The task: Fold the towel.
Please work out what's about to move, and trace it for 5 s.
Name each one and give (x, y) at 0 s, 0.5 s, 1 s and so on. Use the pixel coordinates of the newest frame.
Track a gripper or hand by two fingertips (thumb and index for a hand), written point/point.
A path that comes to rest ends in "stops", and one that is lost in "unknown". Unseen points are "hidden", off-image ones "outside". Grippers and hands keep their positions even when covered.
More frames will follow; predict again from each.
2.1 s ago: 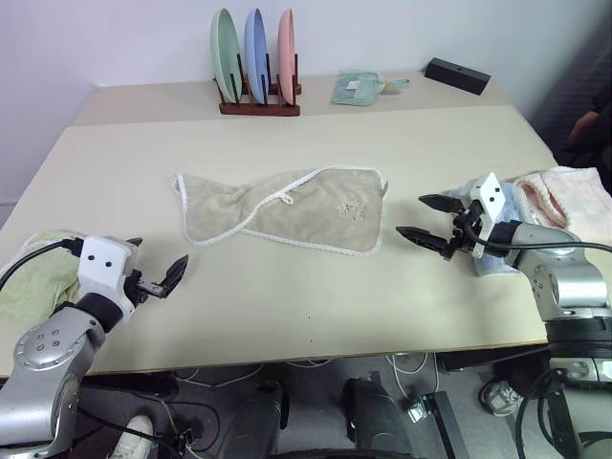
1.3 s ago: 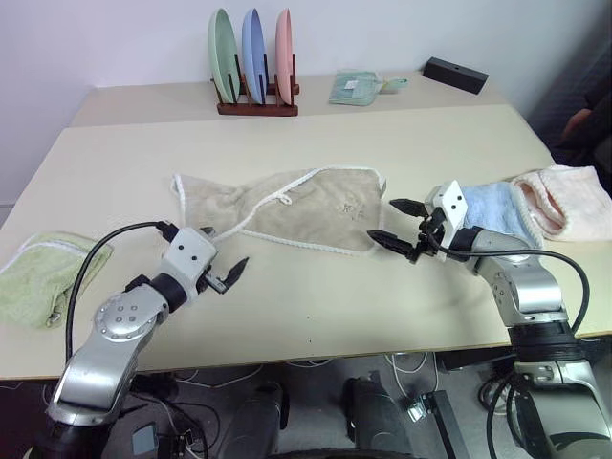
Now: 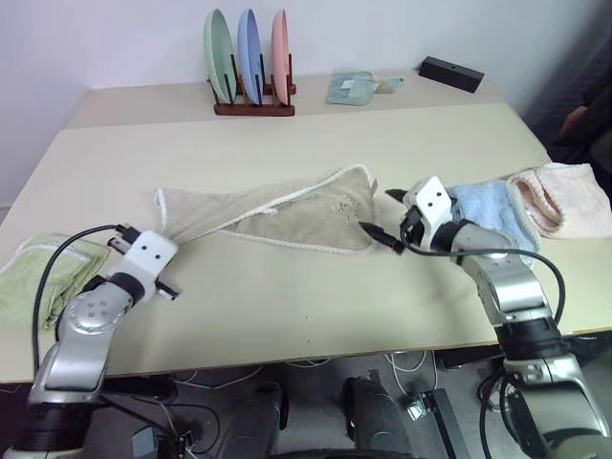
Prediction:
beige towel: (281, 213) (260, 225) (246, 230) (230, 238) (234, 235) (191, 71) (261, 199) (274, 248) stops
left gripper: (173, 243)/(176, 245) (151, 279)/(154, 281) (153, 289)/(157, 291) (149, 307)/(154, 310) (146, 287)/(151, 290) (34, 33)/(39, 37) (117, 242)/(122, 247) (141, 264)/(145, 268) (139, 233)/(150, 239) (127, 222)/(150, 232) (119, 212)/(152, 226)
right gripper: (384, 191)/(359, 223) (357, 153)/(338, 191) (323, 159)/(313, 195) (329, 174)/(325, 194) (348, 180)/(348, 186) (379, 11)/(380, 18) (398, 186)/(400, 193) (399, 234)/(399, 243) (392, 213)/(389, 226) (393, 196)/(388, 216) (398, 184)/(390, 213)
human hand: (566, 121)/(560, 133) (593, 134)/(586, 145) outside outside outside outside outside outside outside outside outside

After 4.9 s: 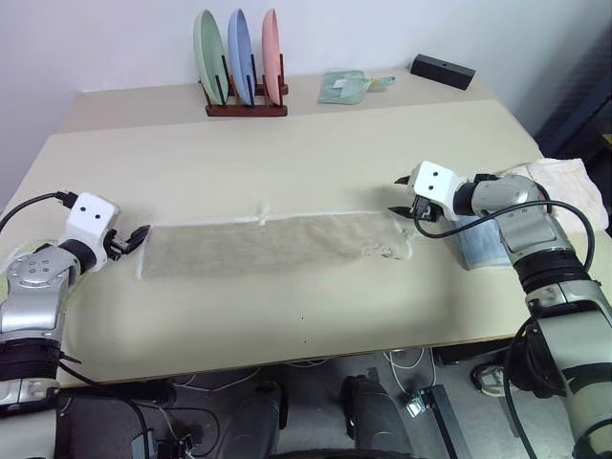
beige towel: (274, 245) (274, 245) (275, 245) (287, 244) (292, 244) (295, 244) (298, 243) (316, 241) (296, 247) stops
left gripper: (117, 212)/(150, 226) (127, 208)/(161, 227) (189, 239)/(222, 270) (205, 238)/(235, 270) (240, 233)/(268, 267) (287, 236)/(313, 276) (301, 248)/(327, 290) (299, 250)/(324, 293) (292, 244)/(320, 284) (274, 249)/(305, 284) (243, 262)/(279, 286)
right gripper: (394, 183)/(387, 208) (415, 189)/(400, 232) (386, 227)/(375, 265) (398, 238)/(396, 244) (418, 236)/(407, 266) (395, 258)/(400, 269) (414, 233)/(417, 241) (421, 212)/(425, 218) (337, 246)/(333, 251) (339, 233)/(322, 259) (347, 224)/(341, 232)
human hand: outside outside outside outside outside outside (594, 129)/(588, 140) (580, 121)/(575, 134) (587, 122)/(581, 135) (574, 118)/(569, 131) (570, 116)/(564, 130)

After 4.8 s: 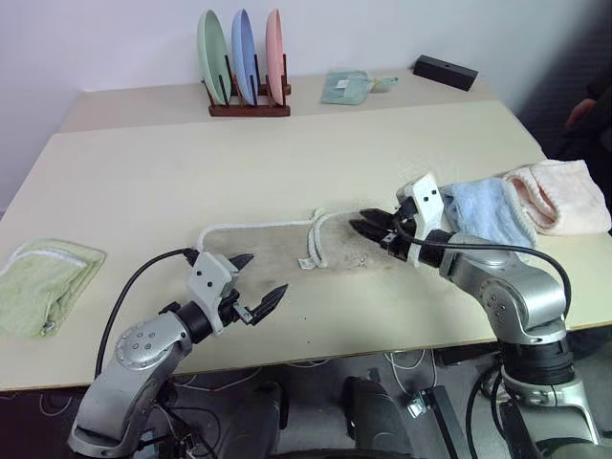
beige towel: (298, 246) (295, 246) (298, 246) (301, 246) (253, 241) (264, 242) (270, 245) (272, 247) stops
left gripper: (254, 255)/(288, 284) (227, 273)/(266, 289) (227, 260)/(247, 270) (223, 252)/(227, 258) (159, 230)/(163, 235) (252, 247)/(255, 250) (283, 249)/(286, 252) (248, 222)/(253, 226) (227, 218)/(232, 221) (219, 227)/(225, 230) (211, 236)/(218, 240)
right gripper: (360, 211)/(349, 222) (328, 243)/(329, 247) (316, 226)/(311, 254) (306, 217)/(298, 268) (312, 227)/(303, 276) (320, 227)/(310, 274) (326, 227)/(317, 266) (327, 222)/(321, 247) (314, 222)/(311, 229) (321, 231)/(308, 240) (328, 239)/(306, 250)
human hand: (572, 115)/(566, 128) (566, 119)/(560, 132) (572, 122)/(567, 135) (580, 125)/(574, 139) (572, 122)/(565, 135) (571, 123)/(564, 136) (571, 123)/(565, 135) (570, 125)/(564, 136) (568, 125)/(562, 136) stops

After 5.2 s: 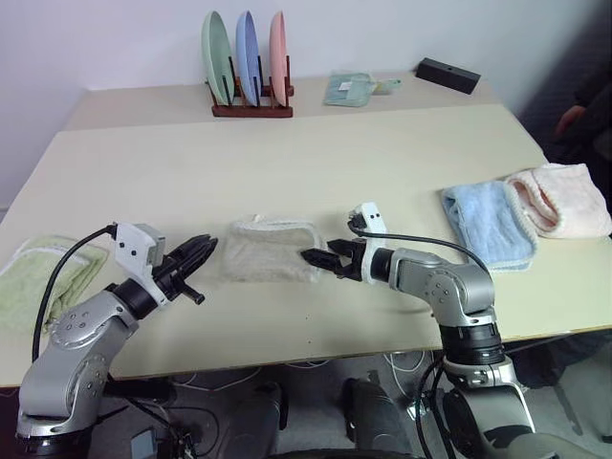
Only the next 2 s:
beige towel: (273, 251) (270, 249) (475, 163) (494, 208) (491, 206)
left gripper: (211, 235)/(218, 239) (217, 238)/(224, 242) (269, 225)/(274, 229) (289, 229)/(295, 232) (266, 216)/(271, 220)
right gripper: (326, 243)/(300, 252) (300, 245)/(296, 242) (491, 164)/(488, 157) (514, 236)/(514, 228) (560, 178)/(557, 151)

